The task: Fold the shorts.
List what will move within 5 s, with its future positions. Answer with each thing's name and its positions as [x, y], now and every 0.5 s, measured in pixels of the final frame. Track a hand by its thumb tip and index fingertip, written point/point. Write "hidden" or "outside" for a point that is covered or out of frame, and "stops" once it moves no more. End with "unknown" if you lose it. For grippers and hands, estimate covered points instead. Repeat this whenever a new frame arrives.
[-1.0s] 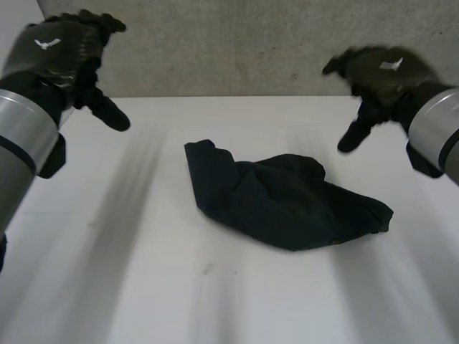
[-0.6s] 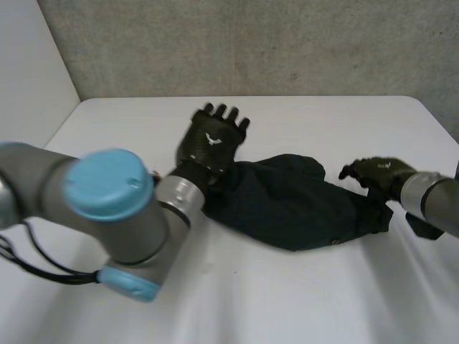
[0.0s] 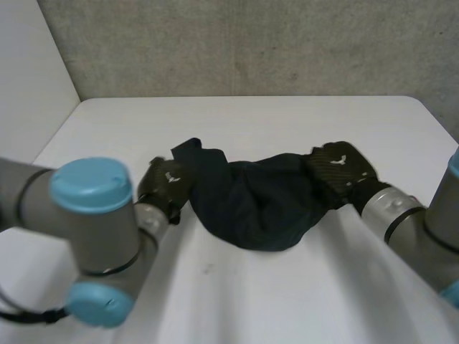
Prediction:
dark green shorts: [255, 196] [247, 201] [254, 199] [247, 136] [243, 141] [237, 111] [232, 123] [229, 162] [227, 193] [228, 193] [229, 190]
left robot hand: [186, 196]/[188, 176] [169, 185]/[192, 116] [226, 180]/[240, 155] [147, 72]/[161, 47] [155, 90]/[169, 63] [152, 106]/[160, 82] [146, 147]/[155, 116] [138, 204]/[152, 159] [132, 251]/[150, 196] [137, 254]/[154, 209] [135, 239]/[148, 207]
right robot hand: [320, 193]/[307, 166] [288, 213]/[276, 186] [290, 206]/[280, 178] [326, 85]/[313, 60] [318, 89]/[302, 65] [305, 109]/[295, 83] [305, 153]/[294, 121] [313, 213]/[298, 171] [319, 256]/[301, 212] [319, 240]/[303, 214] [319, 240]/[302, 214]

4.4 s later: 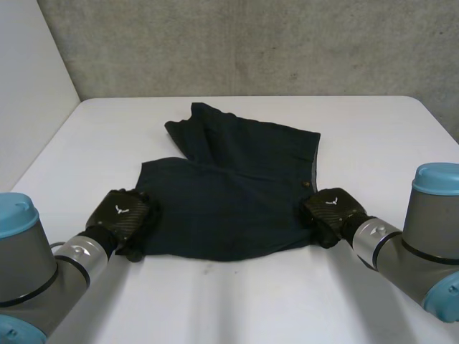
dark green shorts: [227, 193] [229, 191] [230, 188] [230, 205] [228, 235] [227, 253] [227, 251] [228, 247] [234, 228] [243, 210] [261, 174]
left robot hand: [137, 257]/[155, 210] [135, 242]/[149, 207] [134, 227]/[143, 205] [148, 204]/[157, 185] [174, 177]/[185, 155] [182, 167]/[194, 144] [165, 183]/[175, 162] [147, 213]/[161, 187] [136, 294]/[160, 245] [157, 216]/[171, 186] [190, 138]/[201, 114]
right robot hand: [319, 240]/[303, 214] [319, 240]/[302, 214] [319, 240]/[302, 214] [323, 254]/[307, 228] [331, 276]/[317, 253] [336, 290]/[321, 267] [335, 290]/[320, 267] [335, 281]/[319, 258] [336, 255]/[320, 228] [336, 225]/[322, 201] [342, 151]/[331, 129]

